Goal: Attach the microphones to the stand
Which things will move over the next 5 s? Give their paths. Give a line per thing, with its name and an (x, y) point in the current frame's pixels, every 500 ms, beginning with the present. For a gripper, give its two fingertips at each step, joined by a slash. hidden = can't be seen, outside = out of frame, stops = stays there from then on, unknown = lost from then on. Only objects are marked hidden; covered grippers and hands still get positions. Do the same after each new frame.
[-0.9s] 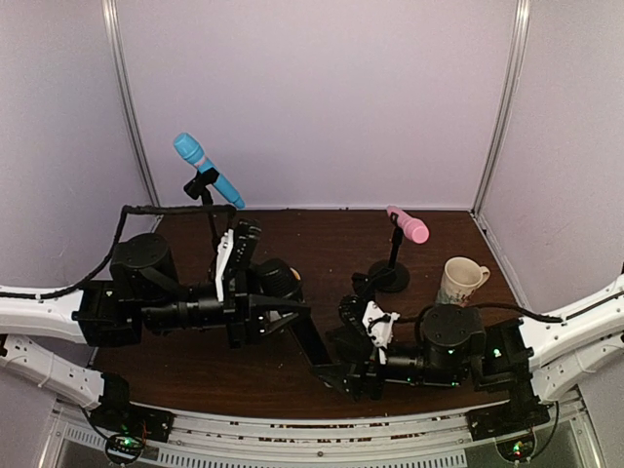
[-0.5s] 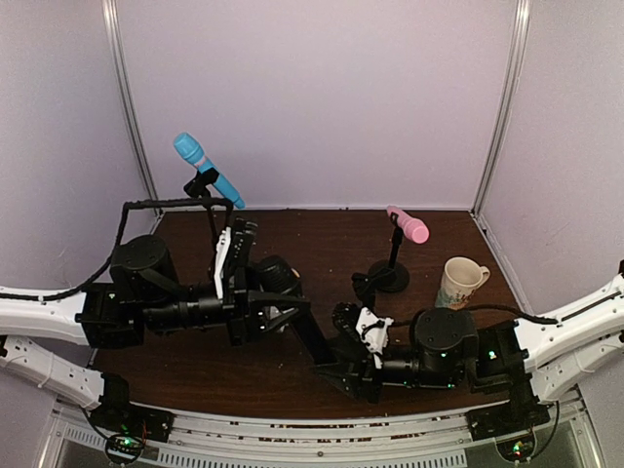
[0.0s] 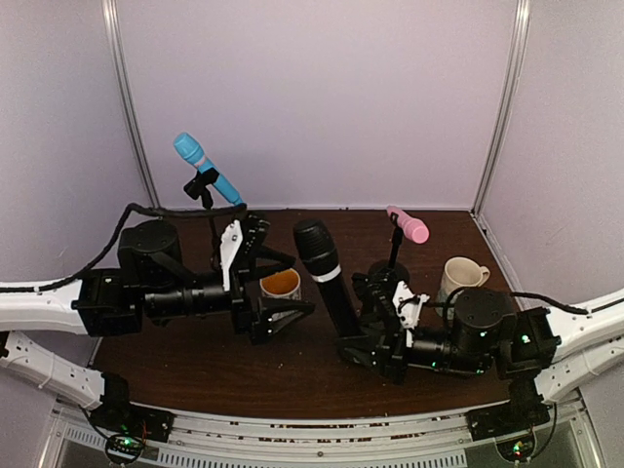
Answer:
black microphone with white band: (330, 283) (401, 215) (421, 202) (420, 209) (415, 230) (398, 262) (381, 276) (370, 285) (369, 280) (368, 281) (355, 256)
black round-base microphone stand: (363, 327) (363, 327) (363, 327) (364, 327) (360, 333) (349, 343) (348, 347) (350, 348) (353, 346) (351, 347) (343, 321)
left gripper: (314, 308)/(295, 260) (361, 289)/(347, 252) (373, 292)/(369, 265) (373, 299)/(377, 282) (366, 305)/(371, 292) (353, 318)/(359, 305) (351, 321)/(357, 307) (352, 320)/(357, 307) (351, 316)/(357, 300) (348, 312)/(353, 288) (329, 299)/(319, 266)
right gripper: (335, 343)/(351, 330) (393, 272)/(405, 264) (410, 255)/(421, 248) (410, 260)/(422, 253) (407, 279)/(419, 272) (393, 310)/(407, 301) (380, 324)/(393, 312) (370, 331)/(383, 318) (366, 326)/(380, 314) (366, 325)/(379, 313) (358, 298)/(370, 286)

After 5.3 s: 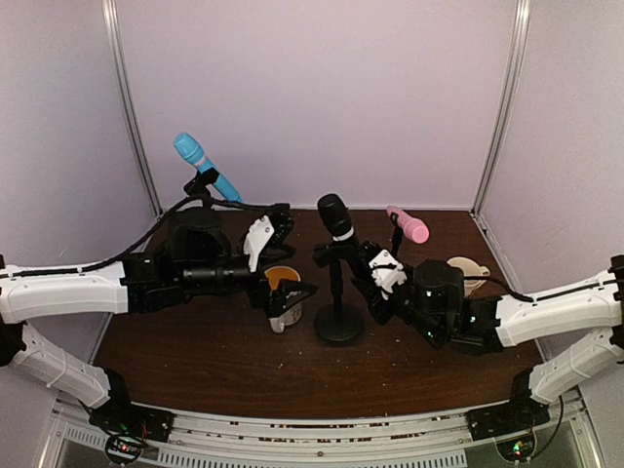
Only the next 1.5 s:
black round-base microphone stand: (337, 302) (335, 292) (333, 282) (332, 279)
left gripper: (317, 290)/(295, 252) (300, 289)/(280, 256) (284, 289)/(266, 260) (269, 282)/(249, 268)
right gripper: (352, 280)/(364, 267) (349, 279)/(365, 268) (347, 277)/(365, 269) (353, 302)/(368, 287)

